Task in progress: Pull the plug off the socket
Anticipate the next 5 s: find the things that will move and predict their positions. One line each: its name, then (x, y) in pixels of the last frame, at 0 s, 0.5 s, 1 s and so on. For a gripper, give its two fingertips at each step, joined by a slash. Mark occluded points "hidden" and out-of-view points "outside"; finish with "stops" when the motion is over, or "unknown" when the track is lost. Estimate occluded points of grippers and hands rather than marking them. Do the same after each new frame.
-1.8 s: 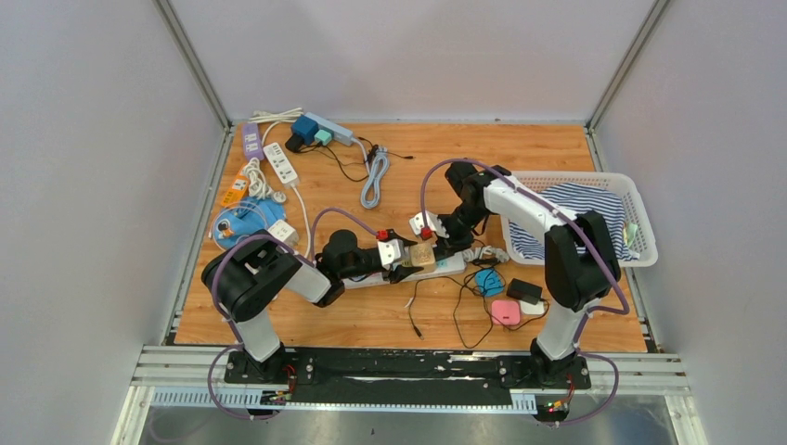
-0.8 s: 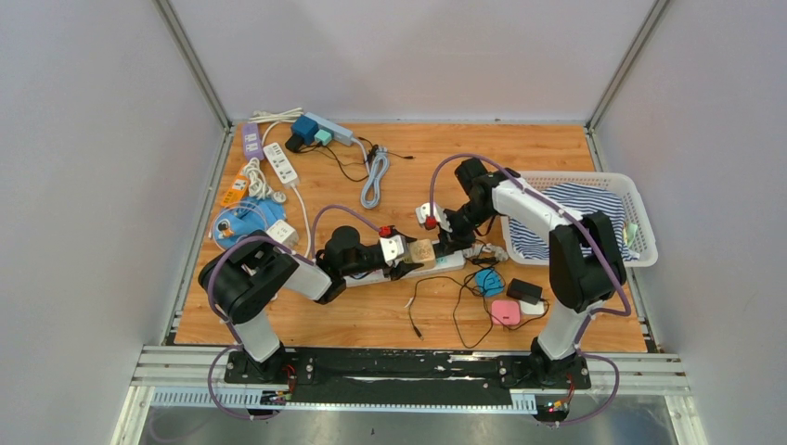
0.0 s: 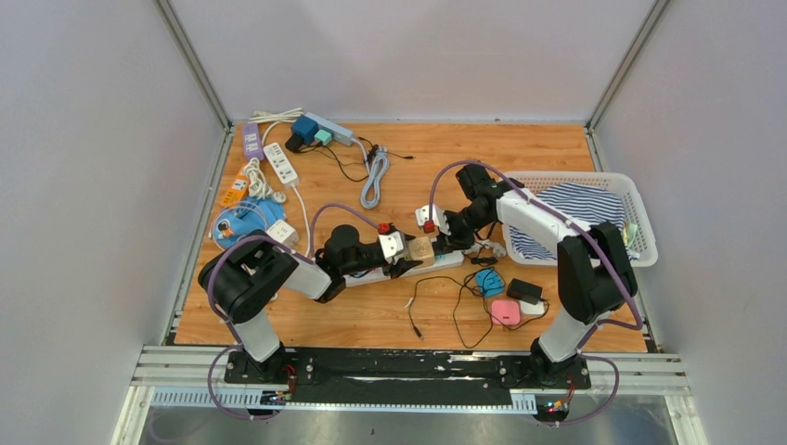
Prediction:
long white power strip: (405, 266) (406, 263) (408, 262) (410, 261) (411, 261) (411, 261) (400, 251) stops
beige cube socket: (421, 250) (422, 247) (424, 247) (425, 246) (427, 246) (427, 246) (420, 237) stops
robot's left gripper: (416, 240)/(422, 260) (418, 238)/(424, 258) (419, 238)/(425, 258) (420, 235)/(426, 255) (421, 235)/(427, 255) (421, 235)/(427, 255) (414, 229)/(422, 248) (410, 225)/(419, 244) (403, 225)/(417, 250) (391, 227)/(409, 256) (392, 227)/(409, 256)

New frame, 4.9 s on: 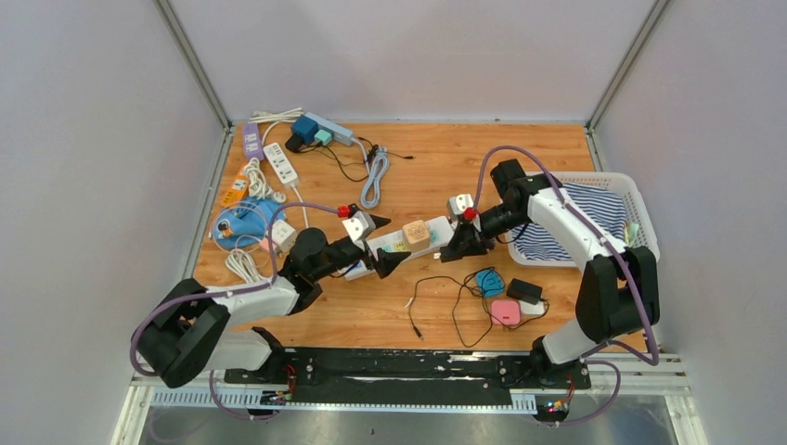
black plug adapter: (449, 254) (445, 252) (447, 250) (458, 241) (479, 234) (503, 247) (527, 261) (541, 281) (550, 281) stops
robot's left gripper: (392, 221)/(411, 251) (397, 244)/(411, 259) (402, 246)/(413, 256) (384, 237)/(398, 253) (377, 234)/(394, 255) (384, 223)/(401, 244) (403, 196)/(427, 228) (410, 227)/(432, 260) (403, 233)/(424, 265) stops
robot's right gripper: (451, 256)/(449, 247) (449, 254)/(446, 244) (448, 256)/(444, 247) (460, 245)/(458, 233) (488, 223)/(489, 211) (510, 224)/(514, 213) (527, 266)/(531, 257) (539, 282)/(544, 274) (551, 278)/(557, 271) stops

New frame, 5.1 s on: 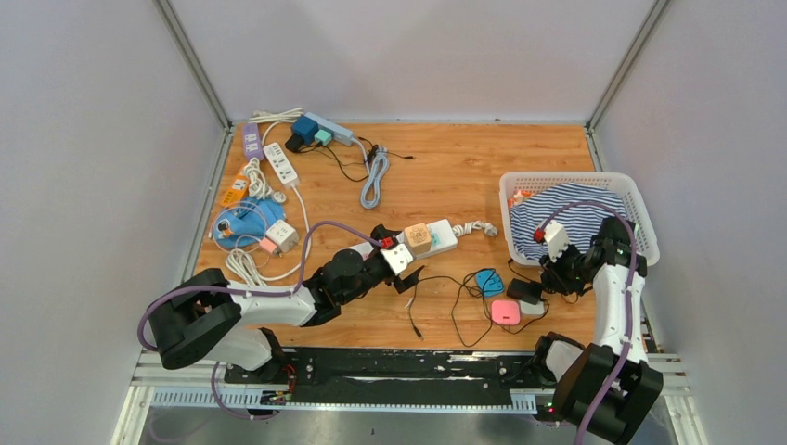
robot's left gripper: (403, 232)/(424, 264) (402, 232)/(423, 264) (401, 233)/(422, 265) (401, 230)/(424, 262) (395, 232)/(420, 261) (397, 236)/(421, 264) (405, 230)/(422, 261) (409, 235)/(419, 271) (404, 221)/(420, 253) (413, 211)/(430, 242) (407, 223)/(426, 251)
robot's right gripper: (549, 282)/(555, 275) (548, 284)/(557, 274) (549, 282)/(559, 271) (551, 278)/(562, 268) (553, 271)/(567, 259) (526, 233)/(537, 216) (450, 211)/(451, 197) (443, 225)/(445, 215) (444, 225)/(446, 214) (446, 227)/(449, 217) (449, 228)/(452, 219)

